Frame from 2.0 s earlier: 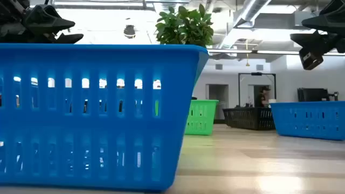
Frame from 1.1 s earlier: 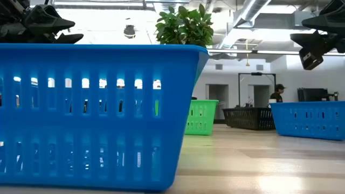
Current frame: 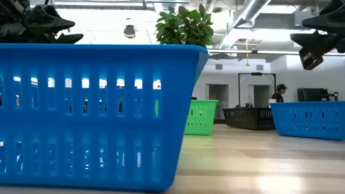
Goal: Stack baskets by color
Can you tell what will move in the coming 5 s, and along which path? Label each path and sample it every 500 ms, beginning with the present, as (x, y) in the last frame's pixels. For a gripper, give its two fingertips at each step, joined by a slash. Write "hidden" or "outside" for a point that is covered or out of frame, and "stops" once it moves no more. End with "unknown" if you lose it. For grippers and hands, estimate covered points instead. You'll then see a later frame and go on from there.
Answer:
robot's left gripper: (80, 35)/(73, 25) (87, 40)/(83, 32) (95, 53)/(95, 45) (95, 53)/(95, 45) (94, 33)/(91, 20) outside outside outside outside outside outside
robot's right gripper: (302, 26)/(289, 40) (302, 26)/(289, 40) outside/(289, 16) (290, 6)/(282, 23) (283, 6)/(277, 22) outside (266, 27)/(274, 34) (327, 63)/(335, 62) (337, 88)/outside (319, 113)/(329, 112) (328, 115)/(330, 114)

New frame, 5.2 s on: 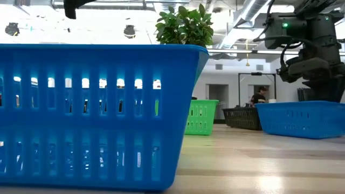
blue plastic basket: (303, 119) (270, 95) (215, 92) (159, 89) (153, 96) (152, 99) hidden hidden hidden hidden hidden
robot's left gripper: outside outside outside (102, 2)/outside (101, 4)/outside (100, 5)/outside (100, 5)/outside (102, 5)/outside (98, 54)/(107, 42) (93, 94)/(105, 91) (106, 16)/(114, 1)
robot's right gripper: (331, 114)/(332, 114) (290, 76)/(291, 76) (206, 39)/(206, 40) (179, 72)/(179, 72) (174, 88)/(175, 89) (177, 91)/(178, 92) (176, 89)/(183, 94) (203, 78)/(208, 83) (214, 76)/(220, 80) (220, 70)/(226, 74) (147, 45)/(155, 53)

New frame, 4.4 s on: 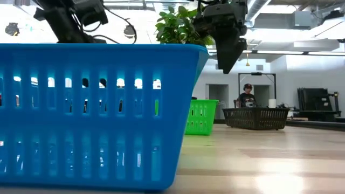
robot's left gripper: (95, 90)/(107, 86) (108, 34)/(117, 21) outside (90, 1)/outside (91, 2)/outside stops
robot's right gripper: (220, 70)/(226, 74) (161, 50)/(169, 58) (110, 59)/(118, 63) (96, 88)/(104, 86) (102, 95)/(112, 95) (106, 114)/(118, 114) (106, 89)/(117, 91) (117, 90)/(128, 92) (112, 97)/(123, 100) (116, 67)/(125, 68) (130, 94)/(134, 90)

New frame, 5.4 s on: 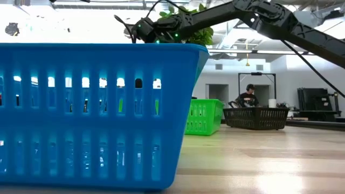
green plastic basket: (132, 112) (132, 112) (132, 110) (135, 91) (147, 37) hidden (241, 29) (207, 63) (198, 81) (195, 95) (191, 110)
leafy potted plant: (185, 62) (185, 62) (185, 62) (185, 62) (192, 62) stops
robot's right gripper: (132, 92)/(136, 86) (135, 99)/(138, 93) (136, 97)/(137, 96) (139, 80)/(139, 80) (159, 24)/(159, 24) outside (256, 22)/(256, 22) (226, 56)/(227, 57) (212, 77)/(213, 78) (209, 83)/(213, 86) (207, 72)/(221, 83)

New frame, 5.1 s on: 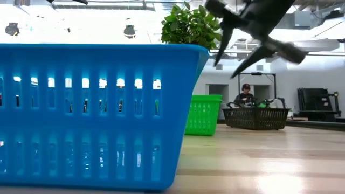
black plastic basket: hidden hidden hidden hidden hidden (278, 73) (243, 70) (232, 87) (246, 58) (253, 73) (258, 86)
robot's right gripper: (212, 65)/(230, 77) (309, 26)/(314, 43) outside outside outside (304, 61)/(305, 62) (263, 62)/(264, 63) (256, 80)/(257, 80) (266, 47)/(267, 47) (252, 51)/(251, 51) (251, 73)/(251, 73)

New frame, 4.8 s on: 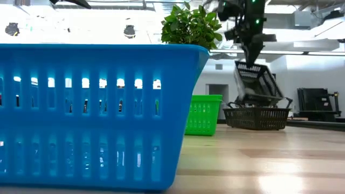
black plastic basket: (257, 119) (264, 119) (266, 119) stops
black plastic basket: (258, 84) (259, 88) (260, 84) (269, 86) (269, 87) (272, 90) stops
robot's right gripper: (250, 67)/(250, 67) (249, 74)/(249, 74) (249, 70)/(249, 70) (261, 70)/(261, 70) (258, 72)/(258, 72) (257, 75)/(257, 75) (257, 78)/(257, 78) (253, 78)/(253, 78) (253, 77)/(253, 77) stops

